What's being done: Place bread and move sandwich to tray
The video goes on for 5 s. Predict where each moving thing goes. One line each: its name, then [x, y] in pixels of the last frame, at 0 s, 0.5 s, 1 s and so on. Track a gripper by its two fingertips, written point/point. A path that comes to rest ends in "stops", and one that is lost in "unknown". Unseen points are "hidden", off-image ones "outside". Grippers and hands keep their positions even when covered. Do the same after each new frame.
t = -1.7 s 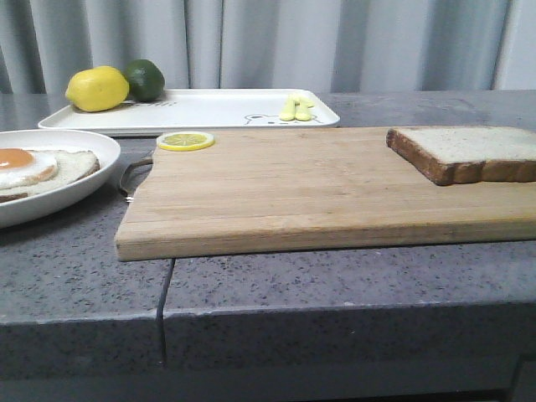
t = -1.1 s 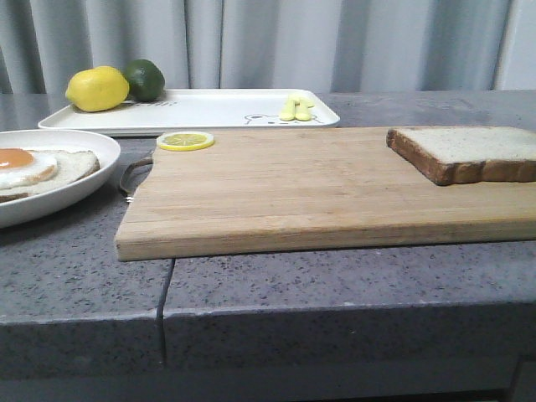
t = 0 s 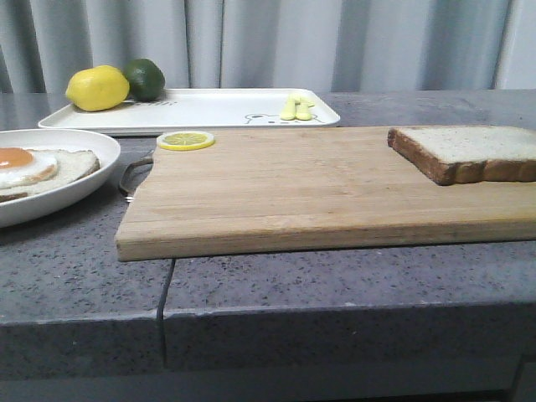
plain bread slice: [474, 154] [474, 154] [474, 154] [474, 154] [474, 154] [474, 154] [474, 154] [474, 154] [472, 151] [468, 142] [441, 129]

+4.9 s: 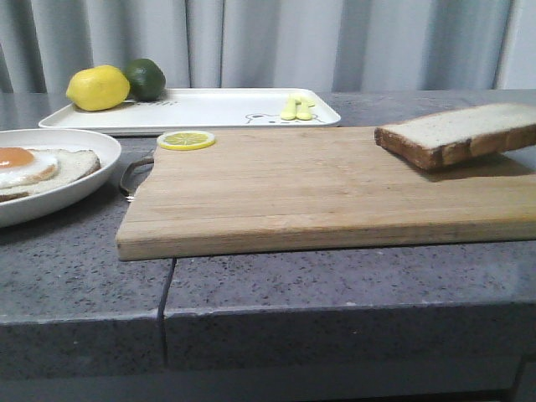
plain bread slice: [465, 136] [346, 102] [226, 68] [107, 34] [58, 76] [29, 110] [23, 126] [21, 140] [23, 146] [27, 153] [27, 153]
robot's right gripper: outside outside outside outside [200, 28]/[201, 30] [173, 55]/[174, 57] [168, 70]/[169, 72] [162, 88]/[164, 91] [154, 77]/[169, 98] outside/[178, 15] outside

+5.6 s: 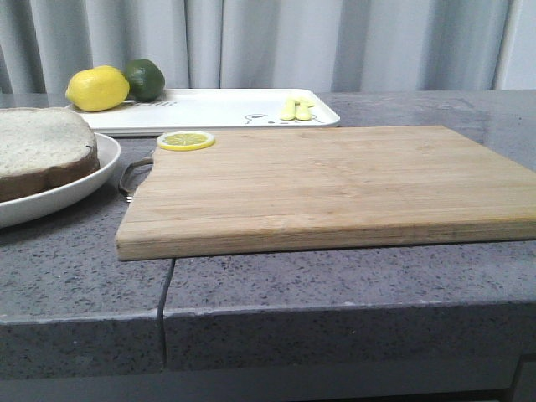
round white plate: [17, 177] [17, 177] [17, 177] [17, 177] [17, 177] [17, 177] [17, 177] [17, 177] [19, 176] [22, 131] [18, 22]

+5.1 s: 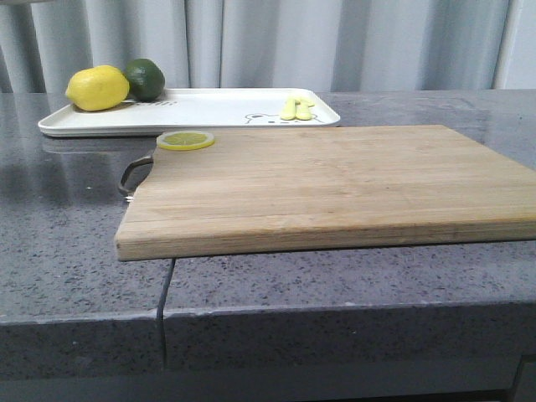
plain bread slice: hidden hidden hidden [210, 26] [220, 53] [220, 75] [217, 81] [215, 84] [214, 86] stops
round white plate: [17, 0] hidden [164, 13] [201, 45] [211, 73] [210, 94] [206, 99] [204, 101] [203, 103] stops
robot's left gripper: outside outside [123, 14]/[124, 12] [147, 51]/[147, 50] [151, 71]/[152, 70] [149, 86]/[150, 86] [149, 90]/[150, 89] [145, 93]/[146, 92] [145, 100]/[146, 99] [144, 101]/[146, 99] [140, 100]/[154, 87]

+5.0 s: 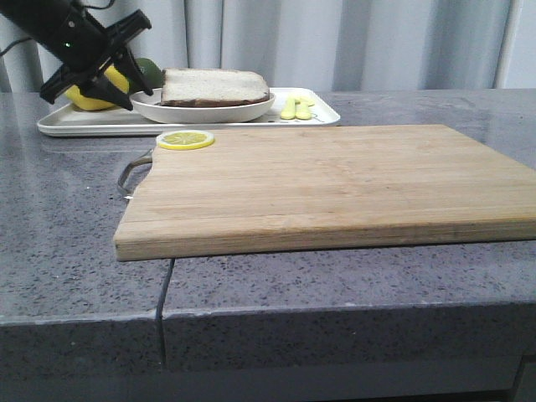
robot's left gripper: [140, 100]/[154, 87] [124, 77]/[140, 66] outside outside outside outside outside outside outside outside outside

